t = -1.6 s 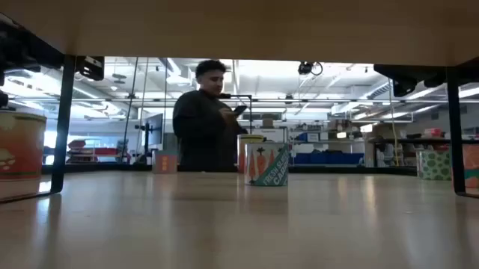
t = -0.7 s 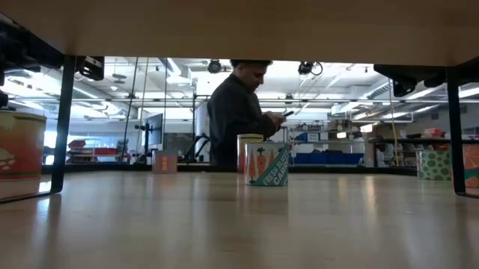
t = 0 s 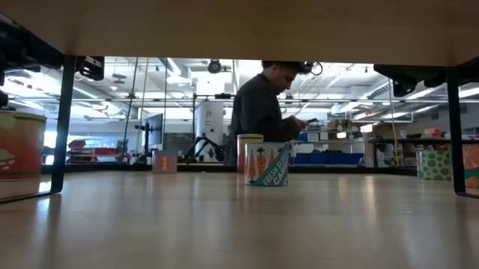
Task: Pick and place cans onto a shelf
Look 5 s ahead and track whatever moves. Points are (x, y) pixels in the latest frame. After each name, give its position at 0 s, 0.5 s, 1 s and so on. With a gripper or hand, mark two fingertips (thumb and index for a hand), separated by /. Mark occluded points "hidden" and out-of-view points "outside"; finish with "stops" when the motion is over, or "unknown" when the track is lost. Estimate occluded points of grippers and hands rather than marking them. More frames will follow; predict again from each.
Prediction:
hand on the left: (301, 120)/(308, 123) (307, 122)/(313, 125) (312, 124)/(317, 127) outside outside outside (410, 118)/(421, 121) (408, 119)/(416, 122) (405, 120)/(412, 123) (363, 123)/(370, 126) (355, 124)/(362, 127)
hand on the right: outside outside outside outside outside outside (418, 119)/(421, 125) (415, 120)/(417, 126) (412, 122)/(413, 128) (373, 122)/(369, 128) (366, 123)/(361, 129)

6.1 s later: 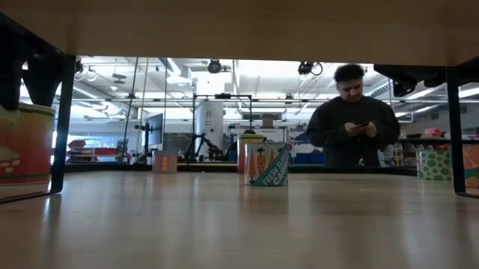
hand on the left: (357, 125)/(364, 128) (372, 119)/(379, 123) (334, 124)/(340, 128) outside outside outside outside outside outside outside outside
hand on the right: (369, 123)/(363, 129) (385, 118)/(378, 125) (351, 118)/(343, 125) outside outside outside outside outside outside outside outside

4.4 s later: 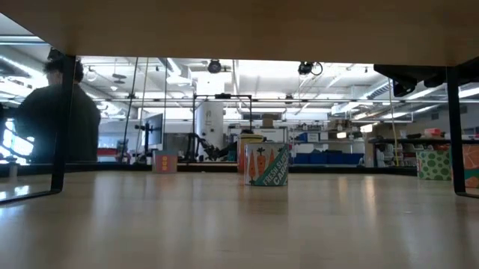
left gripper: outside outside outside outside outside (255, 118)/(262, 116) (252, 120)/(266, 117) (247, 123)/(267, 122) (239, 126)/(265, 132) (234, 132)/(264, 138) (234, 141)/(264, 140)

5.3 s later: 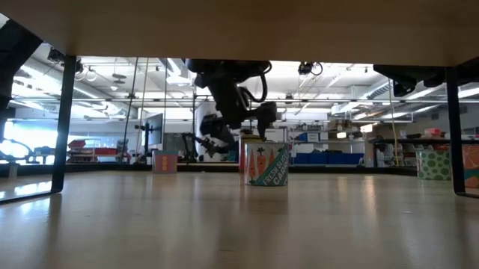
left gripper: (234, 146)/(263, 141) (234, 143)/(257, 143) (237, 144)/(261, 143) (240, 147)/(263, 143) (242, 146)/(263, 141) (242, 138)/(263, 136) (252, 123)/(269, 123) (261, 93)/(271, 92) (258, 94)/(272, 90) (254, 126)/(279, 122) (242, 137)/(268, 134)

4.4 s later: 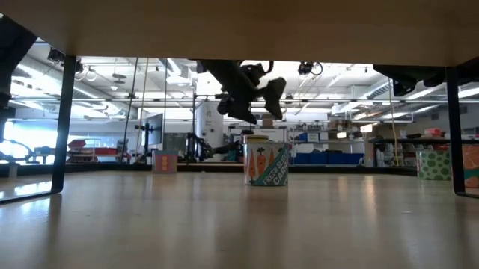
orange can with yellow rim: (256, 155) (255, 155) (257, 155) (256, 155) (258, 152) (272, 117) (284, 85) hidden hidden hidden hidden
left gripper: (256, 124)/(281, 120) (244, 135)/(270, 131) (242, 140)/(267, 136) (245, 140)/(256, 137) (248, 134)/(252, 133) (257, 99)/(262, 96) (266, 66)/(271, 64) outside outside outside outside

